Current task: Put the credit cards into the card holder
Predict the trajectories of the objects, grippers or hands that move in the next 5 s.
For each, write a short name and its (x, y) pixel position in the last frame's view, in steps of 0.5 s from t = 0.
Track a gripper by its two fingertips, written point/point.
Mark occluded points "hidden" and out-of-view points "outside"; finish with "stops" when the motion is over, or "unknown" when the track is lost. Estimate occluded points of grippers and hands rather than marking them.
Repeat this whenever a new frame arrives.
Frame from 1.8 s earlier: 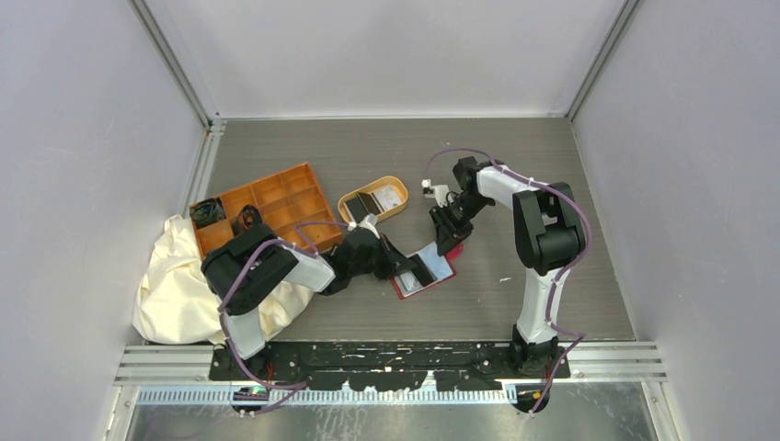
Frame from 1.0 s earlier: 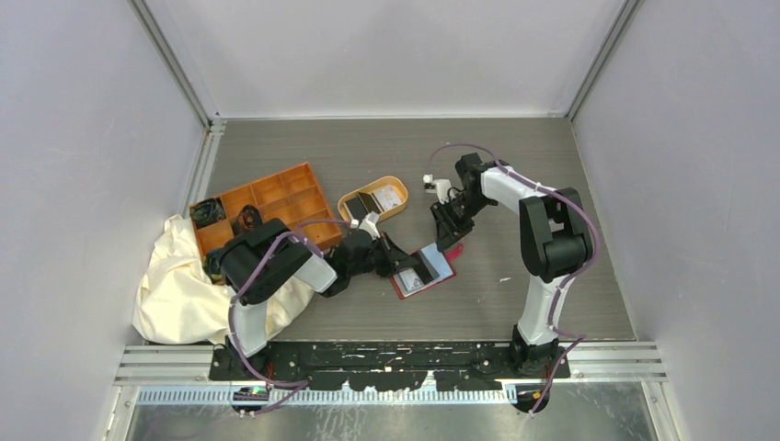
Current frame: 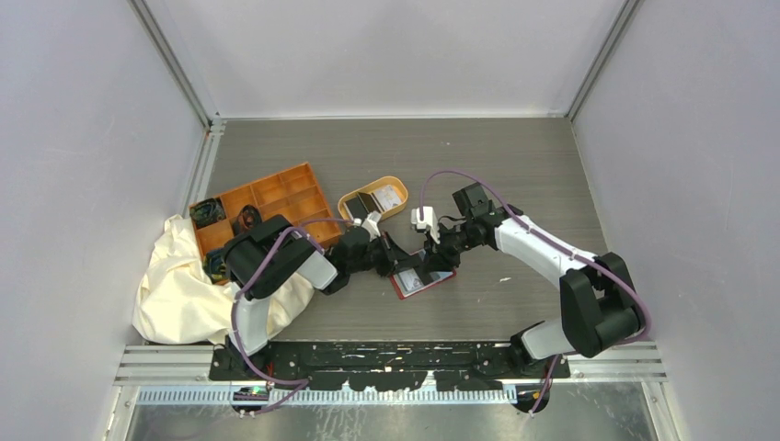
robot's left gripper: (419, 264)/(419, 263) (422, 263)/(423, 262) (422, 263)/(424, 261) (423, 263)/(425, 261) (421, 261)/(424, 259) (415, 263)/(419, 261) (391, 229)/(400, 231) (356, 267)/(376, 269) (363, 270)/(379, 268) (375, 278)/(383, 276) (385, 280)/(391, 278)
robot's right gripper: (423, 270)/(423, 264) (418, 274)/(418, 269) (414, 279)/(414, 273) (419, 273)/(418, 267) (429, 268)/(428, 262) (436, 253)/(439, 244) (435, 248)/(440, 242) (437, 263)/(444, 259) (438, 262)/(446, 259) (438, 261)/(444, 259) (430, 261)/(435, 260)

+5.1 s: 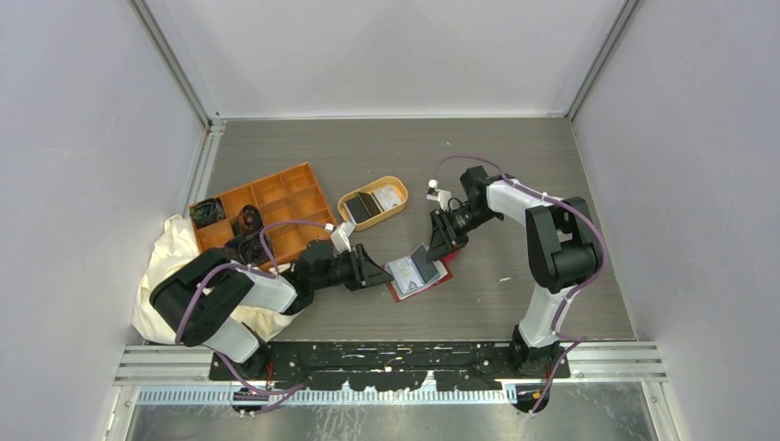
black credit card: (425, 263) (421, 264) (412, 269) (407, 274) stops
black credit card: (368, 203) (368, 203) (368, 203) (368, 203) (368, 203) (368, 203) (368, 203) (370, 202) (371, 201) (382, 208) (395, 218)
robot's left gripper: (386, 278)/(392, 277) (393, 280)/(401, 278) (398, 278)/(406, 276) (400, 277)/(407, 275) (376, 254)/(391, 255) (341, 252)/(360, 251) (331, 257)/(350, 254) (323, 264)/(342, 261) (323, 265)/(342, 262) (328, 267)/(345, 263) (346, 263)/(357, 259)
robot's right gripper: (427, 260)/(431, 259) (422, 262)/(427, 262) (417, 268)/(421, 268) (426, 266)/(430, 265) (430, 226)/(449, 206) (378, 209)/(394, 197) (361, 217)/(380, 201) (363, 211)/(374, 201) (371, 204)/(373, 202) (385, 193)/(385, 193) (406, 176)/(406, 176)

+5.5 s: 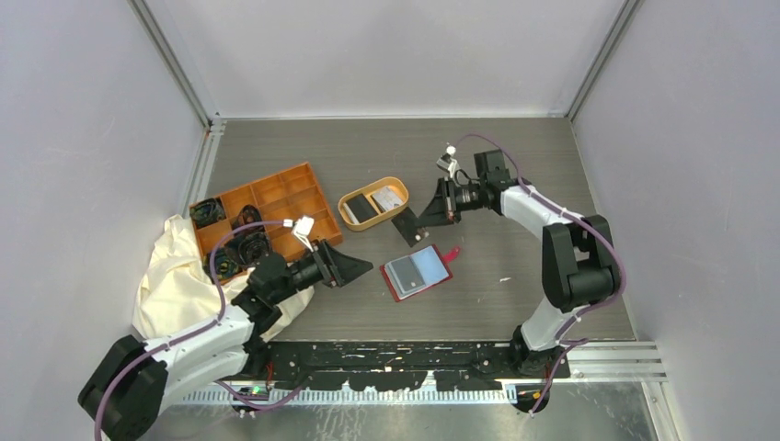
black credit card: (408, 227) (422, 243) (423, 244) (422, 247) (419, 263) (419, 272) (421, 270) (430, 263) stops
robot's left gripper: (363, 262)/(371, 263) (376, 272)/(386, 272) (414, 253)/(420, 251) (421, 246)/(422, 246) (421, 264)/(421, 264) (420, 275)/(420, 276) (402, 264)/(409, 272) (377, 285)/(394, 285) (378, 283)/(396, 280) (383, 277)/(396, 276) (386, 276)/(394, 275)
robot's right gripper: (416, 224)/(416, 224) (430, 240)/(430, 240) (430, 240)/(430, 240) (426, 242)/(426, 242) (431, 251)/(433, 242) (423, 267)/(422, 260) (425, 258)/(425, 258) (434, 252)/(434, 252) stops

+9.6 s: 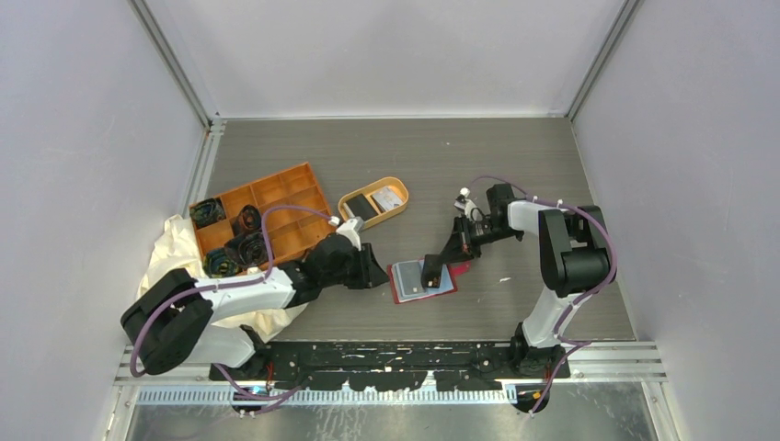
robot's left gripper: (380, 277)/(388, 277) (384, 288)/(394, 287) (389, 290)/(399, 290) (393, 281)/(401, 282) (392, 271)/(399, 272) (394, 275)/(401, 275) (392, 274)/(402, 275) (386, 273)/(395, 278) (388, 276)/(397, 280) (392, 278)/(401, 282) (395, 279)/(403, 282)

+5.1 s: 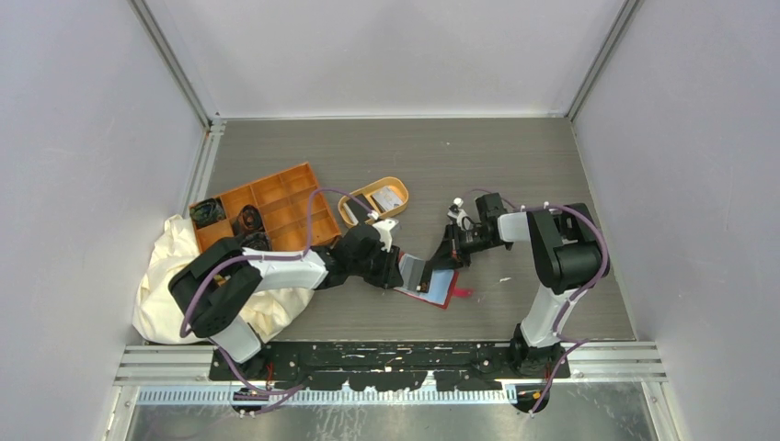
black credit card: (425, 277) hidden hidden hidden hidden hidden (411, 268) (411, 268) (411, 268) hidden hidden
robot's left gripper: (395, 279)/(403, 282) (419, 266)/(427, 270) (436, 286)/(444, 290) (432, 284)/(443, 289) (418, 275)/(431, 281) (417, 260)/(430, 267) (411, 190)/(427, 186) (390, 180)/(406, 173) (346, 180)/(375, 181) (346, 195)/(361, 190) (341, 189)/(357, 187)
robot's right gripper: (427, 267)/(427, 268) (426, 267)/(427, 267) (426, 266)/(427, 267) (426, 266)/(427, 267) (425, 264)/(430, 268) (431, 253)/(437, 255) (449, 240)/(456, 237) (455, 236)/(462, 234) (439, 276)/(440, 263) (414, 308)/(413, 304) (419, 300)/(418, 297)

